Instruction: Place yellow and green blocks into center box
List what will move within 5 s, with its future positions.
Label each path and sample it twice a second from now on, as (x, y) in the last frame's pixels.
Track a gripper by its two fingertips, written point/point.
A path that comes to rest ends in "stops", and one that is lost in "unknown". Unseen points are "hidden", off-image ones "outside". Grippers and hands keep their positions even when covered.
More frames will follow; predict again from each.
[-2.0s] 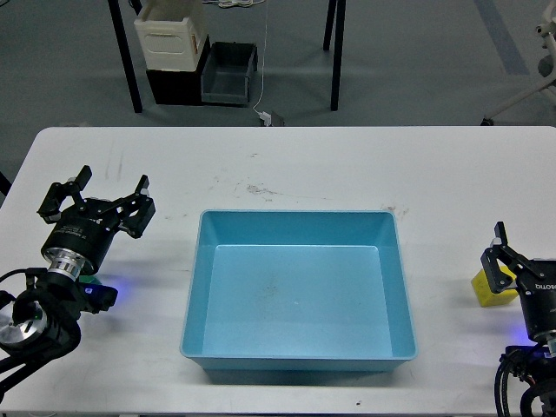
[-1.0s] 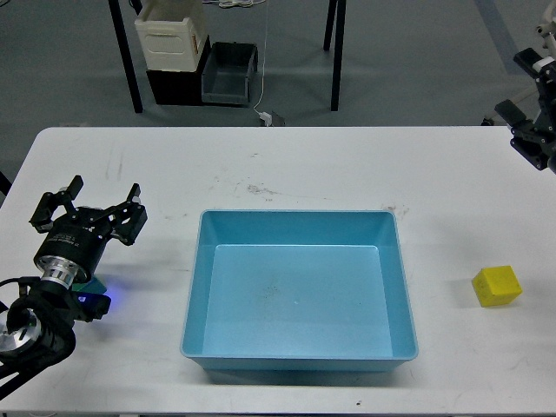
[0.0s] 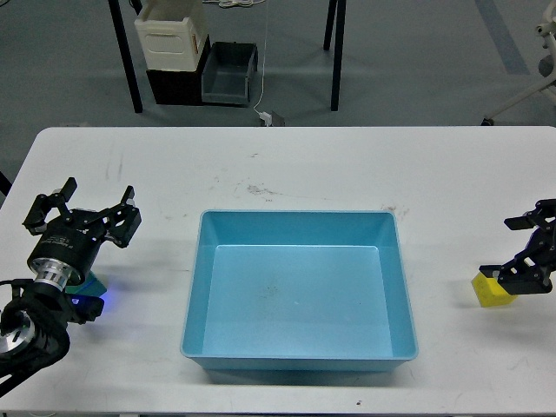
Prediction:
yellow block: (497, 286) (497, 286) (496, 287) (497, 290) (498, 293) (498, 301) (466, 183) (411, 181) (350, 243) (301, 291) (301, 293)
robot's left gripper: (82, 179)/(135, 188) (72, 180)/(125, 188) (68, 176)/(122, 184) (66, 178)/(120, 185) (65, 177)/(119, 185) (65, 178)/(119, 185) (60, 171)/(115, 177) (48, 158)/(105, 163) (22, 141)/(81, 143) (17, 142)/(76, 144) outside/(1, 88)
robot's right gripper: (490, 263)/(514, 220) (484, 299)/(502, 256) (482, 311)/(498, 268) (482, 313)/(497, 272) (489, 312)/(500, 280) (495, 301)/(496, 298) (458, 170)/(459, 167) (340, 203)/(340, 199) (313, 279)/(313, 272) (300, 312)/(302, 263) (285, 217)/(300, 170)

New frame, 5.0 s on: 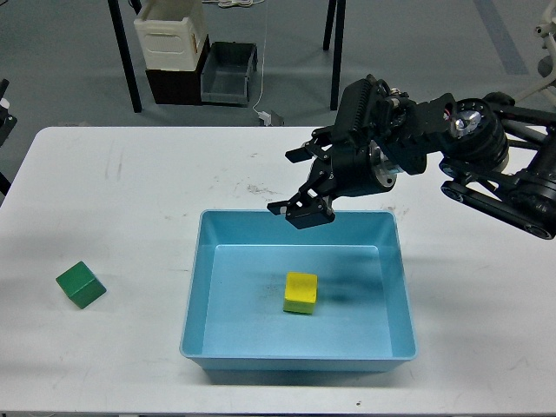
green block: (82, 284) (82, 284) (82, 284) (82, 284) (82, 284) (82, 284) (82, 284) (78, 277) (145, 197) (298, 225) (269, 263)
robot's left gripper: outside/(2, 86) (42, 36)/(61, 85) (105, 95)/(75, 97) (149, 232)/(122, 195) (110, 272)/(85, 234) (92, 282)/(65, 247) (93, 283)/(71, 257) (81, 280)/(73, 270) (151, 166)/(142, 157) (308, 228)/(304, 211) (270, 269)/(270, 252)
robot's right gripper: (283, 214)/(298, 167) (188, 165)/(219, 128) (357, 20)/(348, 51) (544, 102)/(498, 134) outside/(536, 166) outside/(536, 174) outside/(536, 179) outside/(538, 183) outside/(536, 186) outside/(530, 185) outside/(527, 186)

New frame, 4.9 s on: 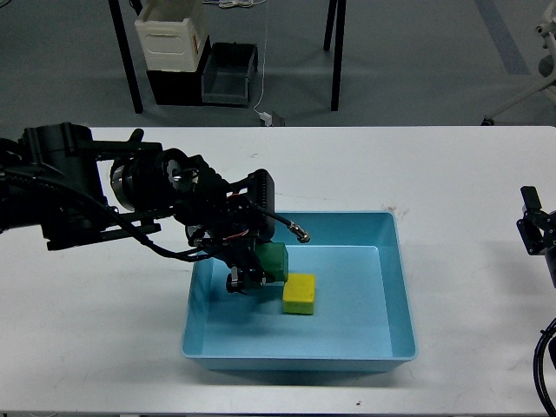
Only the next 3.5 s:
yellow block: (299, 294) (342, 303) stops
green block: (270, 262) (262, 264) (286, 259) (284, 268) (283, 277) (281, 283) stops
robot's left gripper: (272, 267)/(273, 251) (264, 277)/(264, 242) (296, 276)/(287, 227) (283, 275)/(280, 253) (279, 285)/(273, 241) (354, 211)/(325, 192) (231, 77)/(245, 119) (62, 119)/(122, 134)
robot's right gripper: outside/(529, 186) outside/(526, 186) (553, 157)/(510, 187) (538, 160)/(496, 190) (536, 160)/(494, 191) (554, 154)/(502, 182) (549, 125)/(483, 145) (554, 157)/(490, 163)

